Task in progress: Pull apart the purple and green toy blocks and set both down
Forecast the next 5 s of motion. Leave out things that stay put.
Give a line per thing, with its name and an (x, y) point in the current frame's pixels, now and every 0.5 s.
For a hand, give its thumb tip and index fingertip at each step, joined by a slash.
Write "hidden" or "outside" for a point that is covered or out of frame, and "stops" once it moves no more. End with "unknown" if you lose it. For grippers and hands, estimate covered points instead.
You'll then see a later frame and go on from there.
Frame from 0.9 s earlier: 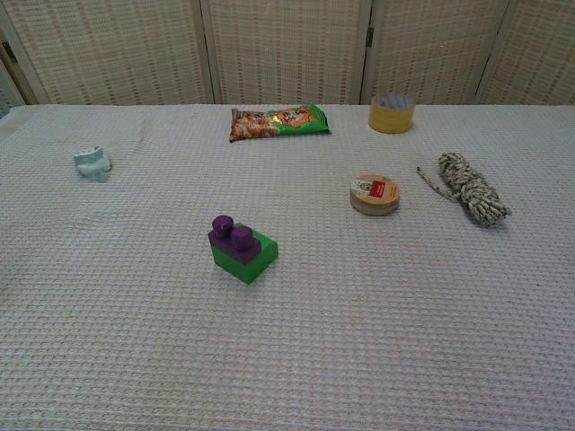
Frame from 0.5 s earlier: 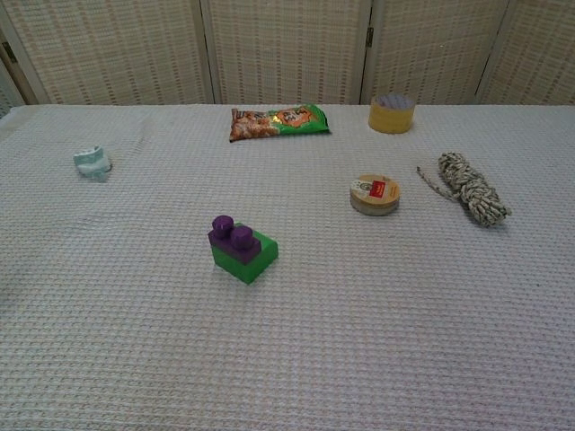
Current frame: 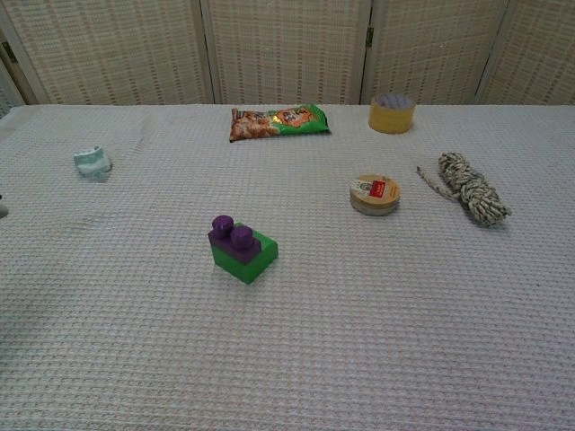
purple toy block: (234, 240) (234, 240) (234, 240) (234, 240) (233, 240) (230, 238) (232, 214) (243, 201) (242, 182) (247, 176) (259, 175)
green toy block: (245, 254) (245, 254) (245, 254) (245, 254) (245, 254) (245, 250) (255, 222) (278, 210) (279, 193) (282, 192) (292, 194)
left robot hand: (0, 265)/(7, 213) (102, 267)/(148, 223) (195, 256)/(237, 212) (236, 251)/(273, 212) (239, 261)/(271, 228) (232, 260)/(254, 238) (236, 236)/(255, 210) (250, 229)/(272, 194) (254, 205)/(269, 170) (263, 197)/(273, 162) (276, 195)/(283, 160)
right robot hand: outside outside outside outside outside outside outside (535, 266)/(471, 152) (477, 258)/(433, 137) (423, 234)/(402, 121) (362, 243)/(350, 136)

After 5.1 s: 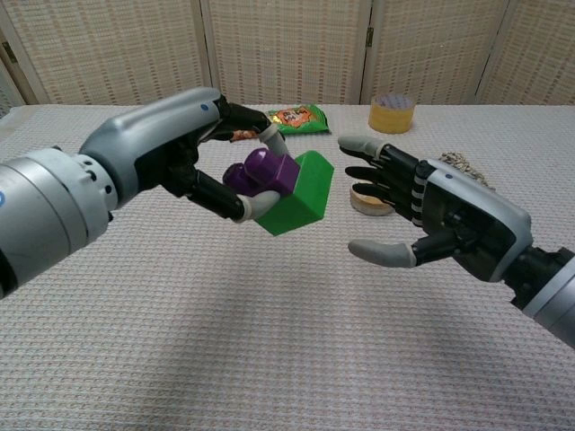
purple toy block: (261, 175) (271, 184) (282, 191) (285, 192) (275, 190) (240, 173) (190, 188) (178, 227) (192, 250) (208, 260) (209, 262)
green toy block: (295, 195) (305, 202) (322, 200) (332, 183) (341, 180) (377, 185) (433, 191) (472, 214) (474, 240) stops
left robot hand: (279, 195)/(286, 160) (289, 204)/(296, 168) (297, 211)/(306, 176) (296, 208)/(305, 175) (285, 202)/(293, 169) (249, 181)/(257, 153) (197, 197)/(207, 171) (184, 236)/(194, 212) (186, 260)/(203, 215) (190, 262)/(212, 200) (157, 259)/(192, 185)
right robot hand: (349, 246)/(339, 141) (299, 238)/(287, 146) (291, 231)/(301, 168) (294, 222)/(303, 170) (311, 218)/(312, 171) (346, 201)/(359, 160) (403, 223)/(407, 182) (450, 249)/(447, 214) (472, 277)/(442, 222) (481, 277)/(433, 193) (556, 238)/(499, 139)

